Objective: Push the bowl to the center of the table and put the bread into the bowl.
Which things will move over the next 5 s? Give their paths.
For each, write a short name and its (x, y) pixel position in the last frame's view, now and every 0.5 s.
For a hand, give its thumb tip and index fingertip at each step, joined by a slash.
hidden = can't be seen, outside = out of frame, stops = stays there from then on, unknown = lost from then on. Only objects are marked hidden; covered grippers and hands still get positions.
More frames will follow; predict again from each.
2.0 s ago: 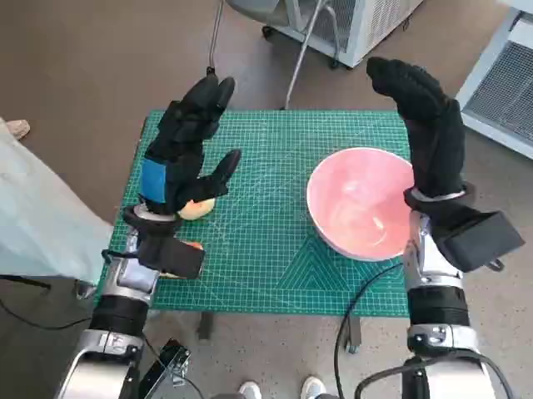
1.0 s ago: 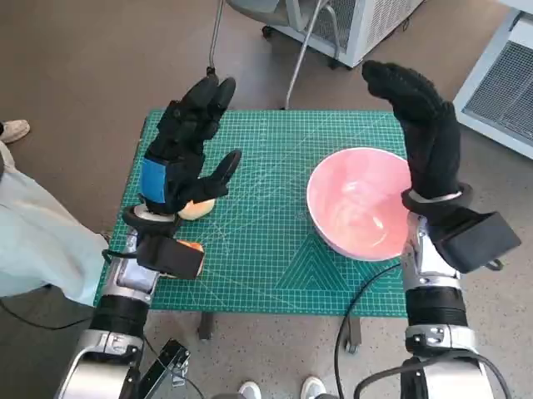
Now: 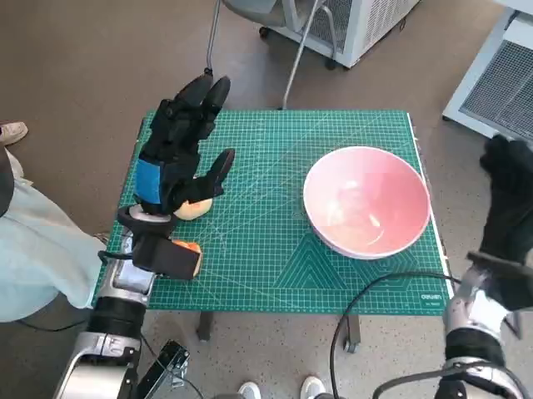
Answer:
pink bowl: (369, 204) (369, 204) (362, 203) (336, 204) (313, 202) (289, 201) (284, 200) stops
hand on the left: (231, 151)/(227, 79) (232, 151)/(227, 80) (222, 154)/(216, 81) (208, 158)/(202, 86) (197, 162)/(188, 89) (186, 166)/(174, 92) (178, 176)/(173, 102) (170, 187)/(174, 112) (147, 231)/(173, 146) (146, 265)/(182, 187) (153, 280)/(187, 217)
hand on the right: (531, 175)/(496, 139) (509, 198)/(468, 173) (477, 176)/(441, 161) (453, 162)/(417, 148) (424, 150)/(389, 140) (395, 138)/(360, 132) (408, 107)/(360, 94) (431, 72)/(366, 47) (437, 91)/(350, 54) (438, 95)/(349, 54) (433, 95)/(346, 57)

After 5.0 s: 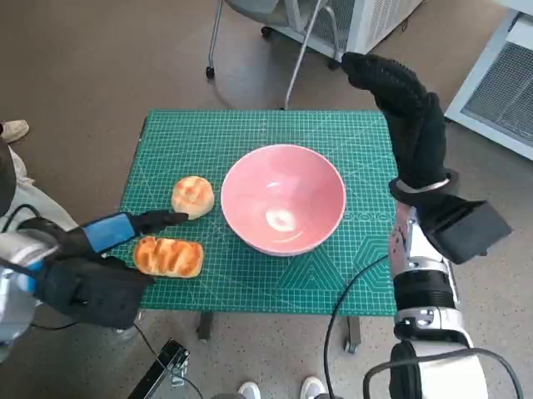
oblong ridged bread: (168, 257) (168, 257) (164, 243) (167, 241) (181, 206) (212, 139) (276, 144) (290, 164) (284, 184) (278, 205) (277, 213)
hand on the left: (153, 280)/(187, 217) (154, 278)/(186, 223) (161, 266)/(190, 222) (162, 263)/(191, 222) (175, 235)/(207, 181) (207, 177)/(249, 108) (266, 175)/(311, 124) (280, 181)/(319, 150) (273, 182)/(311, 128) (266, 182)/(303, 105) (241, 188)/(277, 104)
hand on the right: (433, 95)/(346, 57) (433, 97)/(346, 59) (436, 98)/(348, 58) (439, 101)/(351, 61) (441, 104)/(353, 63) (441, 105)/(352, 64) (445, 106)/(356, 64) (454, 111)/(364, 68) (456, 113)/(367, 68) stops

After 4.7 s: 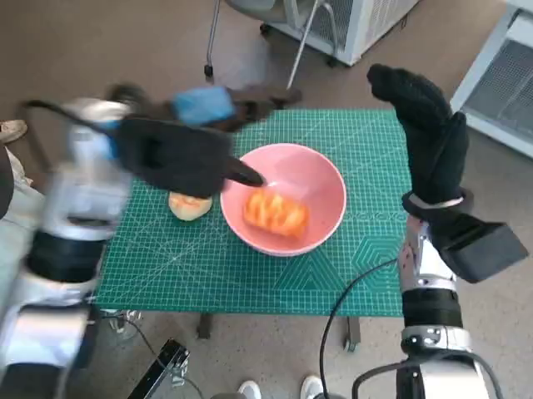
round bread bun: (193, 198) (193, 198) (193, 198) (193, 198) (194, 197) (196, 196) (199, 197) (202, 198) (230, 158) (263, 108) (286, 146)
hand on the left: (263, 182)/(300, 96) (227, 192)/(262, 109) (191, 203)/(224, 123) (170, 212)/(200, 143) (181, 219)/(207, 171) (191, 218)/(214, 177) (194, 217)/(219, 182) (198, 216)/(223, 186) (224, 180)/(249, 152) (257, 134)/(281, 108) (281, 168)/(306, 149)

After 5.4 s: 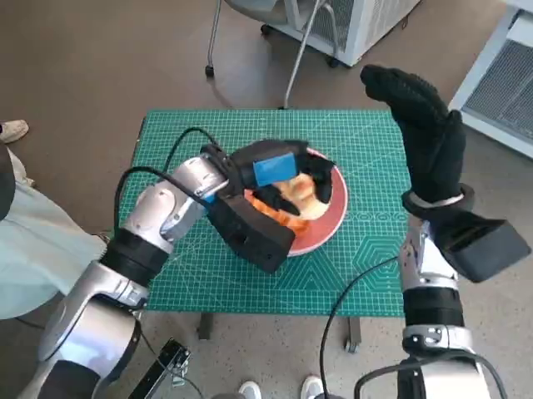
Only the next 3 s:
hand on the left: (298, 212)/(325, 199) (285, 208)/(326, 159) (289, 187)/(317, 105) (221, 135)/(226, 49) (188, 117)/(193, 30) (193, 128)/(201, 44) (197, 135)/(206, 52)
hand on the right: (456, 113)/(365, 69) (460, 114)/(368, 70) (461, 113)/(369, 69) (472, 99)/(376, 53) (476, 91)/(379, 43) (474, 89)/(379, 41) (472, 87)/(378, 39)

